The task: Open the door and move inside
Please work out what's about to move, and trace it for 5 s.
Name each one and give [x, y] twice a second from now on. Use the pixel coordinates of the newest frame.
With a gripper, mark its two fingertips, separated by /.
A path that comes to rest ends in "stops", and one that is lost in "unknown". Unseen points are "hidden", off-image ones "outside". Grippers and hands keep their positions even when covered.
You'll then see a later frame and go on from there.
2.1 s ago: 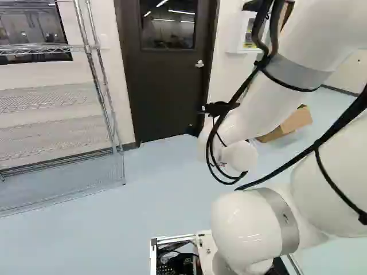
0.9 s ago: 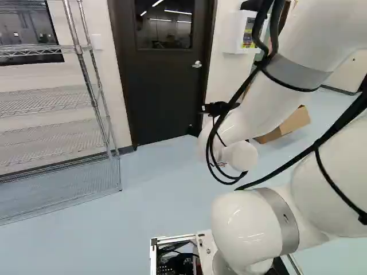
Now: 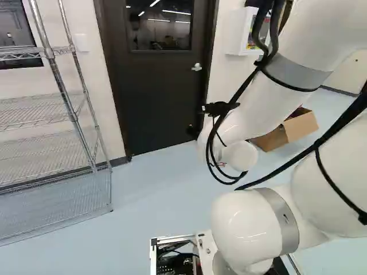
dark door with window: [158, 72] [154, 74] [146, 78] [143, 82] [145, 85] stops
robot's right gripper: [190, 125]/[215, 123] [190, 125]/[215, 123] [190, 125]/[215, 123] [190, 125]/[215, 123] [190, 125]/[215, 123] [190, 124]/[215, 123] [190, 117]/[214, 116] [189, 108]/[213, 108] [188, 100]/[212, 99] [188, 91]/[212, 91] [188, 83]/[212, 83]

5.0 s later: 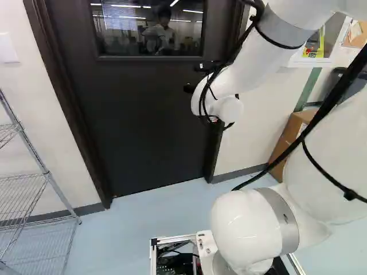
robot's right gripper: [188, 83]/[212, 83] [187, 76]/[211, 77] [186, 74]/[209, 74] [184, 75]/[206, 75] [183, 81]/[205, 81] [183, 87]/[204, 87] [183, 93]/[203, 93] [183, 96]/[204, 96] [188, 94]/[210, 93] [191, 88]/[214, 89] [192, 82]/[215, 82]

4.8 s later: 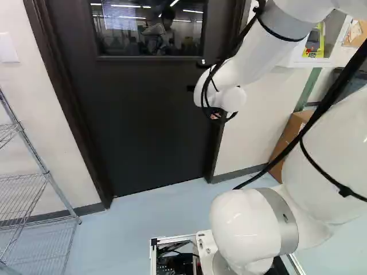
robot's right gripper: [191, 84]/[215, 85] [193, 77]/[217, 78] [194, 75]/[217, 76] [191, 78]/[213, 78] [189, 84]/[211, 84] [189, 90]/[210, 90] [190, 92]/[211, 92] [194, 89]/[216, 89] [197, 83]/[220, 84] [196, 77]/[220, 77] [195, 75]/[218, 76]

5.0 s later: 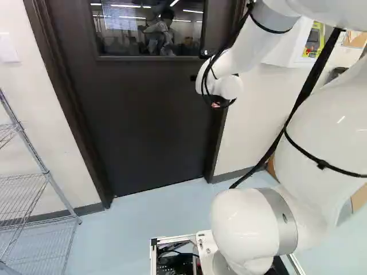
dark door with window: [146, 87] [146, 87] [146, 87] [146, 87] [146, 87] [146, 86] [146, 85] [145, 85] [144, 84] [142, 83] [139, 82]
robot's right gripper: [195, 75]/[218, 76] [193, 75]/[215, 75] [191, 80]/[212, 80] [188, 85]/[209, 85] [188, 91]/[208, 91] [187, 96]/[207, 96] [188, 97]/[208, 97] [190, 94]/[209, 97] [186, 92]/[204, 95] [182, 90]/[199, 93] [173, 92]/[190, 94]

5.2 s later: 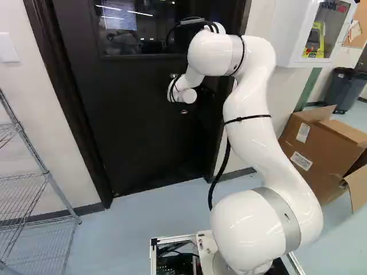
dark door with window: [138, 82] [134, 81] [131, 80] [129, 80] stops
robot's right gripper: [169, 93]/[186, 94] [159, 94]/[175, 92] [153, 93]/[169, 90] [154, 94]/[170, 91] [157, 96]/[174, 93] [160, 98]/[178, 95] [163, 101]/[181, 98] [165, 103]/[184, 101] [168, 105]/[188, 102] [170, 104]/[191, 101] [174, 106]/[196, 102]

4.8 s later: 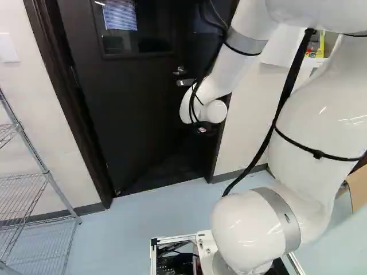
dark door with window: [128, 80] [128, 80] [128, 80] [127, 80] [127, 83] [126, 86] [126, 89] [126, 93] [125, 98] stops

